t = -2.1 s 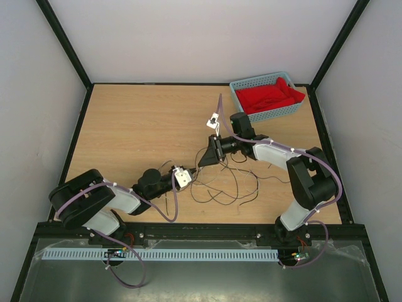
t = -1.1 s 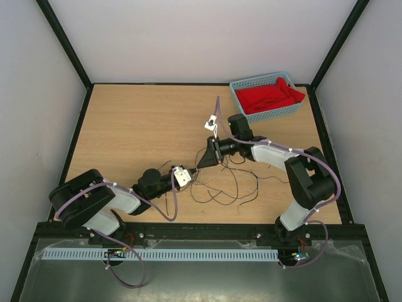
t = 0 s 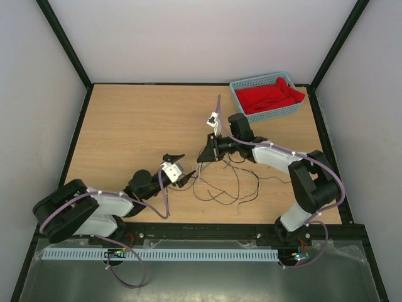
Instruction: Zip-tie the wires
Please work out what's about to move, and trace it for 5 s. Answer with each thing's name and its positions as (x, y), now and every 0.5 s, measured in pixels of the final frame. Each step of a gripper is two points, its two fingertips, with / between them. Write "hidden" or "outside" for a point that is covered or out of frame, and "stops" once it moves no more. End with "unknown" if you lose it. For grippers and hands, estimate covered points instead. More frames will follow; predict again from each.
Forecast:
white zip tie: (199, 170) (202, 169) (202, 167) (204, 165) (205, 164) (205, 163) stops
robot's left gripper: (185, 155)/(195, 169) (182, 155)/(191, 165) (194, 168)/(200, 176) (202, 165)/(206, 171) (205, 164)/(208, 168) (205, 161)/(208, 165) (205, 161)/(207, 163) (206, 161)/(207, 162) (202, 159)/(208, 164) (203, 158)/(207, 161) (204, 157)/(208, 160)
robot's right gripper: (197, 161)/(197, 161) (204, 159)/(204, 159) (205, 157)/(205, 157) (205, 159)/(205, 159) (205, 159)/(205, 159) stops

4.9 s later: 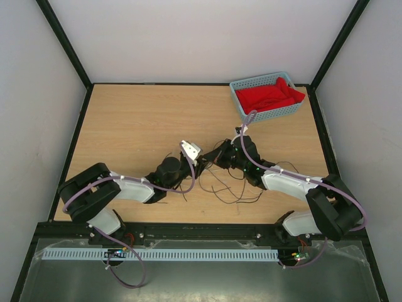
bundle of thin wires: (225, 176) (224, 176) (222, 176) (221, 175) (220, 174) (213, 172) (205, 172) (203, 173) (201, 174) stops
white zip tie: (204, 161) (204, 159) (203, 157) (205, 152) (204, 149) (186, 139) (182, 133) (182, 135) (182, 136) (180, 136) (176, 135)
robot's left gripper: (204, 156)/(209, 161) (205, 158)/(206, 159) (201, 160)/(203, 161) (197, 164)/(198, 164) (194, 162)/(195, 163) (179, 154)/(181, 155) (176, 150)/(177, 151) (175, 156)/(176, 156) (175, 154)/(176, 154) (174, 155)/(175, 155) (169, 153)/(171, 154)
robot's right gripper: (204, 156)/(204, 156) (204, 154)/(204, 154) (206, 149)/(206, 149) (216, 134)/(216, 134) (215, 131)/(215, 131) (218, 132)/(233, 126) (215, 160)/(225, 148) (207, 164)/(214, 148) (201, 158)/(205, 144) (194, 155)/(194, 155) (198, 154)/(198, 154)

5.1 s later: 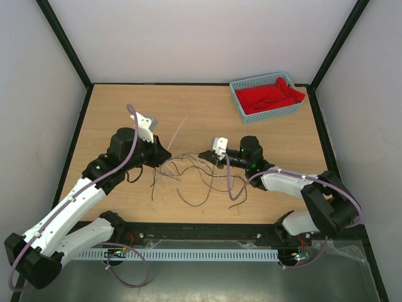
white zip tie: (175, 135) (176, 135) (176, 134) (175, 134) (175, 134) (175, 133) (174, 133) (170, 133) (165, 132) stops
robot's left gripper: (169, 153)/(171, 154) (170, 154)/(171, 154) (168, 153)/(170, 153) (167, 153)/(169, 153) (167, 153)/(168, 153) (168, 153)/(170, 154) (168, 154)/(170, 154) (164, 151)/(165, 151) (160, 150)/(161, 151) stops
robot's right gripper: (198, 155)/(198, 155) (190, 159)/(190, 158) (193, 157)/(195, 146) (191, 153)/(192, 148) (196, 165)/(196, 165) (192, 171)/(193, 165) (187, 165)/(187, 165) (196, 167)/(196, 167) (209, 159)/(209, 159) (215, 159)/(215, 159) (208, 162)/(212, 154)

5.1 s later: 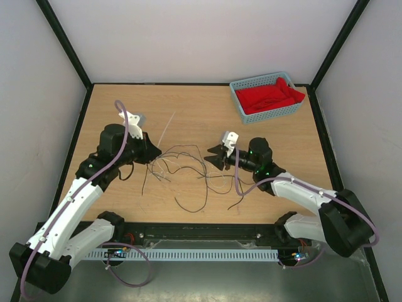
white zip tie: (164, 132) (164, 132) (164, 132) (162, 131) (158, 130) stops
robot's left gripper: (159, 151)/(161, 151) (160, 151)/(161, 151) (160, 151)/(162, 152) (158, 150)/(159, 150) (155, 148)/(156, 149) (153, 147)/(154, 148) (151, 147)/(152, 147) (150, 147)/(152, 147) (151, 147)/(152, 147) stops
robot's right gripper: (204, 158)/(207, 151) (181, 172)/(182, 163) (175, 167)/(175, 167) (187, 162)/(187, 162) (202, 159)/(202, 159) (209, 157)/(209, 157) (216, 154)/(216, 154) (220, 152)/(220, 152) (214, 160)/(219, 153) (194, 176)/(196, 169) (163, 186)/(164, 175)

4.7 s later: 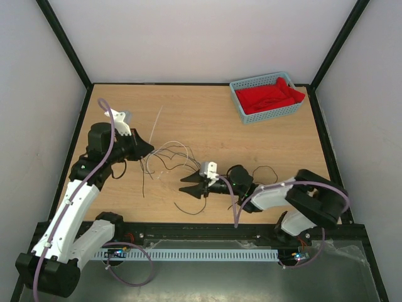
white zip tie: (154, 127) (157, 128) (159, 129) (159, 118) (159, 115) (160, 118) (161, 120) (156, 121) (151, 120) stops
robot's left gripper: (152, 147)/(153, 147) (156, 148)/(157, 148) (156, 149)/(158, 149) (156, 135)/(157, 135) (156, 135)/(157, 135) (156, 138)/(158, 138) (157, 142)/(158, 142) (156, 143)/(157, 143) (148, 140)/(149, 140) stops
robot's right gripper: (179, 189)/(180, 180) (157, 183)/(159, 172) (156, 177)/(156, 177) (161, 187)/(161, 187) (168, 193)/(170, 178) (178, 180)/(182, 164) (172, 170)/(175, 160) (179, 158)/(179, 158) (204, 153)/(204, 153) (200, 158)/(200, 158) (217, 148)/(217, 148)

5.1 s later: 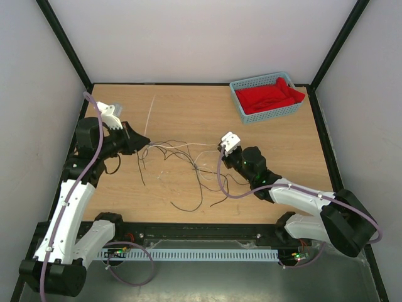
white zip tie: (149, 118) (149, 120) (149, 120) (152, 121) (145, 121) (144, 121) (149, 121) (159, 124) (164, 129) stops
robot's left gripper: (148, 139)/(149, 139) (148, 139)/(149, 139) (149, 139)/(150, 139) (151, 141)/(152, 141) (149, 140)/(151, 140) (150, 139)/(151, 138) (153, 141)/(154, 140) (159, 144)/(160, 144) (160, 150)/(161, 150) stops
robot's right gripper: (219, 147)/(219, 147) (205, 157)/(211, 147) (198, 162)/(203, 151) (186, 155)/(190, 146) (178, 174)/(182, 163) (157, 193)/(161, 179) (160, 186)/(166, 172) (177, 168)/(182, 158) (184, 158)/(187, 151) (178, 162)/(179, 155) (173, 159)/(174, 152)

